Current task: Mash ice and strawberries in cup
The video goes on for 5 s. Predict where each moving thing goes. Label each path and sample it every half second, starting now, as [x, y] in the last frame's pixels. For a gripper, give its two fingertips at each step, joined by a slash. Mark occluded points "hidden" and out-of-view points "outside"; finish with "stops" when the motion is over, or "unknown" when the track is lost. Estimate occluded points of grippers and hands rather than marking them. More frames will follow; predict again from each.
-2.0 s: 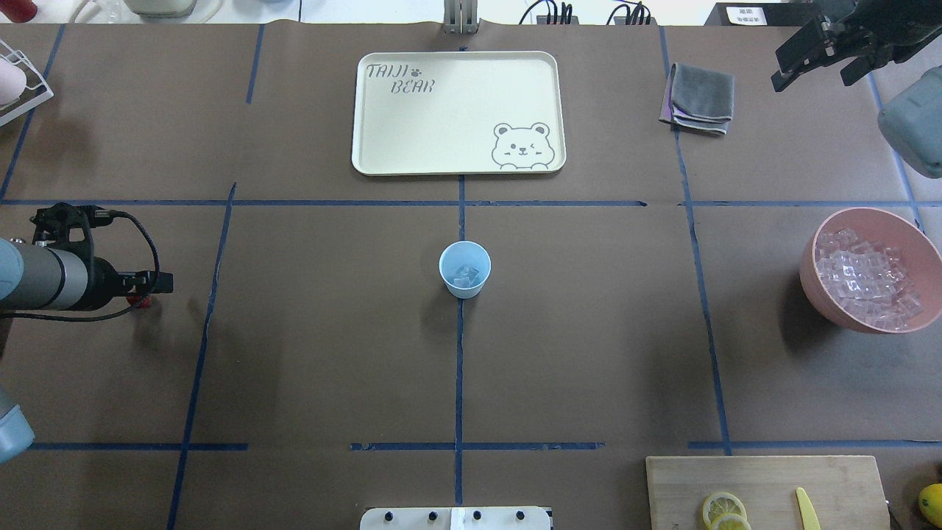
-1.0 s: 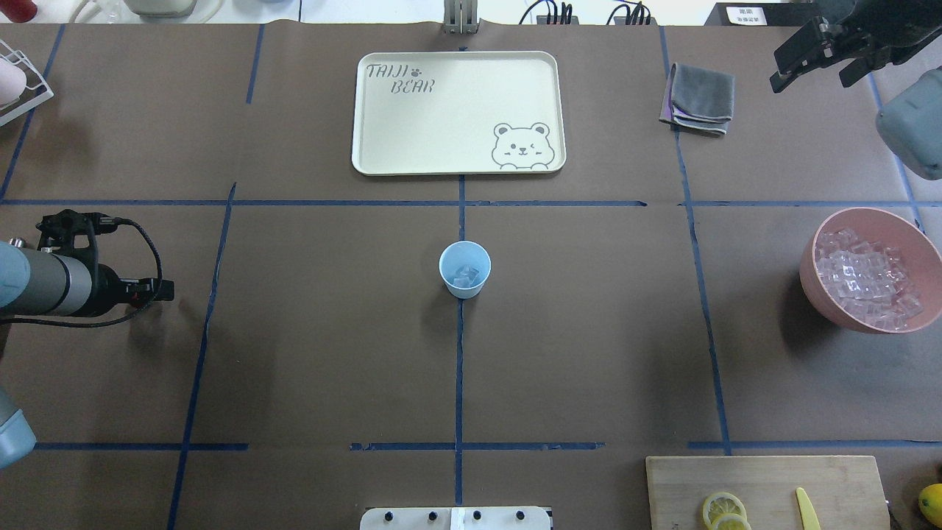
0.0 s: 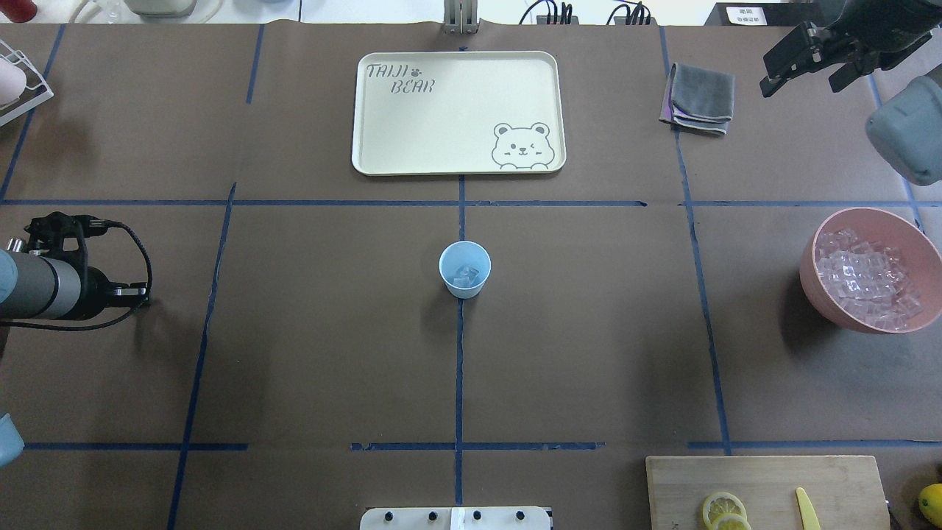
red strawberry: hidden hidden [228, 266] [383, 280] [451, 277] [463, 253] [461, 248] [465, 250] [467, 254] [469, 260] [471, 271]
robot's left gripper: [127, 300]/[151, 298] [139, 300]/[158, 298] [218, 267]/[239, 264] [385, 284]/[406, 275] [472, 300]/[491, 291] [458, 257]/[477, 248] [456, 250]/[474, 241] [459, 253]/[477, 244] [461, 256]/[479, 247] [463, 261]/[482, 253] [455, 269]/[493, 252]
robot's right gripper: [765, 92]/[829, 87] [763, 96]/[827, 91] [823, 108]/[885, 98] outside outside stops

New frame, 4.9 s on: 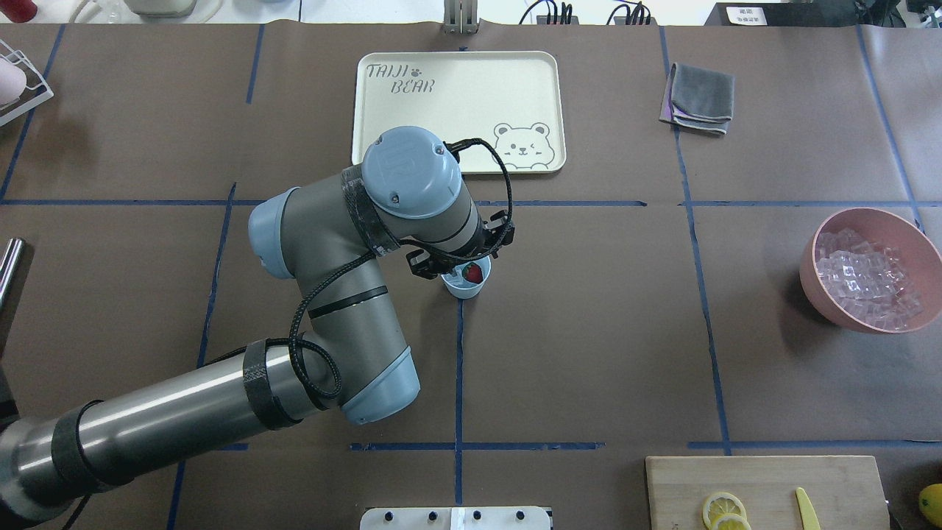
robot's left gripper: [456, 269]/[492, 253] [448, 270]/[503, 246] [384, 233]/[442, 212] [216, 196]/[281, 190] [11, 195]/[79, 203] outside outside outside/[2, 234] outside/[30, 248] outside/[35, 254] outside/[40, 262]

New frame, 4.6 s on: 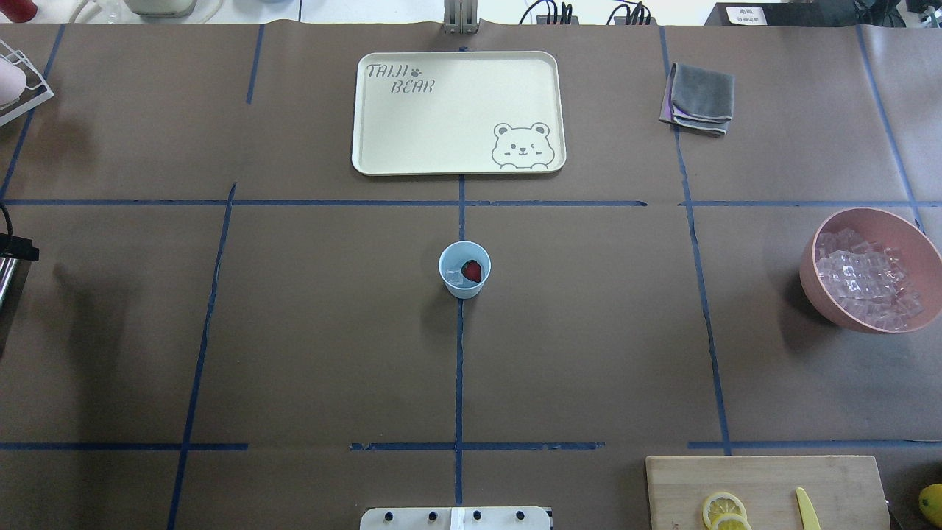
steel muddler with black tip: [3, 289] [3, 289] [3, 289] [13, 304] [28, 267] [80, 195] [211, 136] [310, 128] [344, 138] [357, 151] [377, 176]
robot's left gripper: outside/[36, 255] outside/[41, 263] outside/[39, 265] [23, 270]/[38, 270] [39, 231]/[54, 232] [88, 153]/[103, 156] [218, 88]/[234, 89] [314, 75]/[330, 75] [341, 98]/[359, 100] [337, 104]/[357, 106] [359, 128]/[379, 133]

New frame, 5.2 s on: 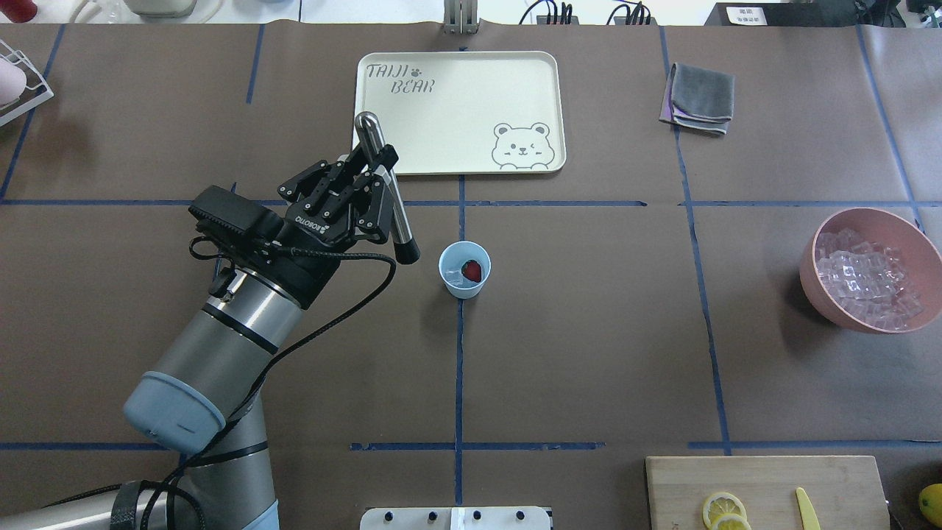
steel muddler with black tip: [387, 188] [409, 198] [424, 200] [438, 201] [448, 204] [451, 212] [454, 220] [454, 222] [453, 224] [457, 219] [461, 206]
robot's left gripper: [373, 141]/[393, 148] [398, 154]/[417, 162] [424, 154]/[443, 162] [435, 158]/[453, 165] [445, 160]/[463, 167] [448, 165]/[465, 171] [449, 178]/[466, 185] [448, 183]/[466, 190] [448, 184]/[465, 191] [450, 181]/[468, 188] [455, 169]/[473, 176]

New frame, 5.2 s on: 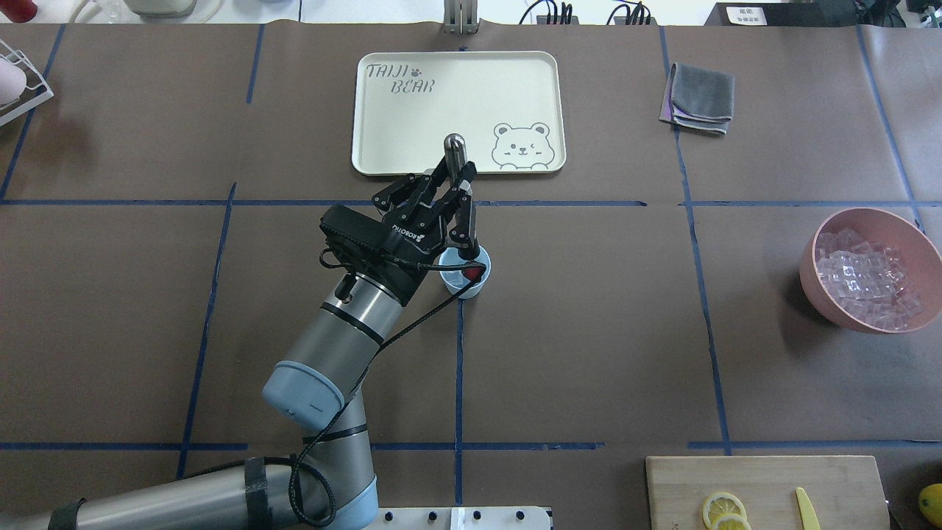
steel muddler with black tip: [462, 199] [440, 183] [396, 154] [351, 147] [295, 162] [194, 218] [126, 256] [52, 274] [7, 272] stops
robot's left gripper: [455, 159]/[473, 166] [430, 138]/[450, 147] [382, 97]/[403, 107] [345, 75]/[363, 80] [285, 104]/[301, 103] [193, 172]/[208, 169] [133, 216]/[150, 214] [59, 236]/[76, 238] [11, 243]/[29, 245] outside/[18, 249] outside/[17, 250]

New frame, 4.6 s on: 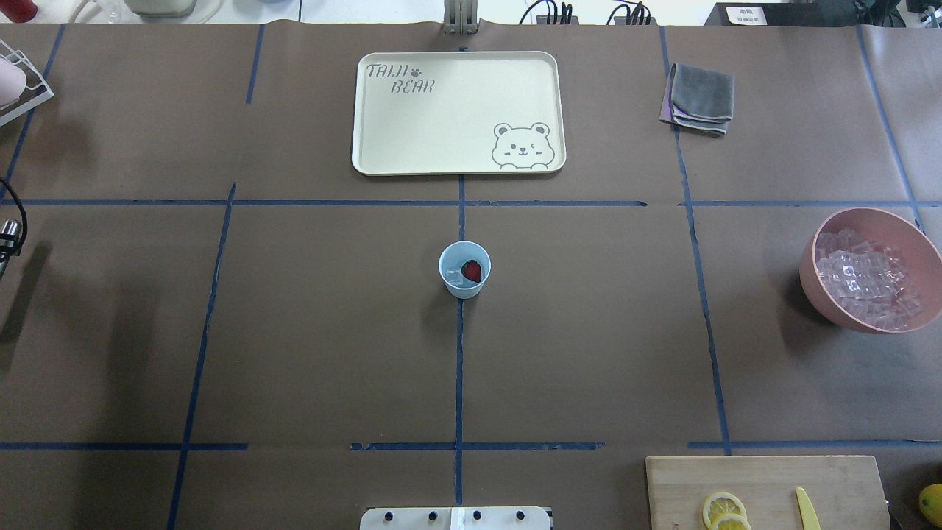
robot's left gripper: outside/[17, 249] outside/[17, 251] outside/[30, 251] outside outside outside outside stops

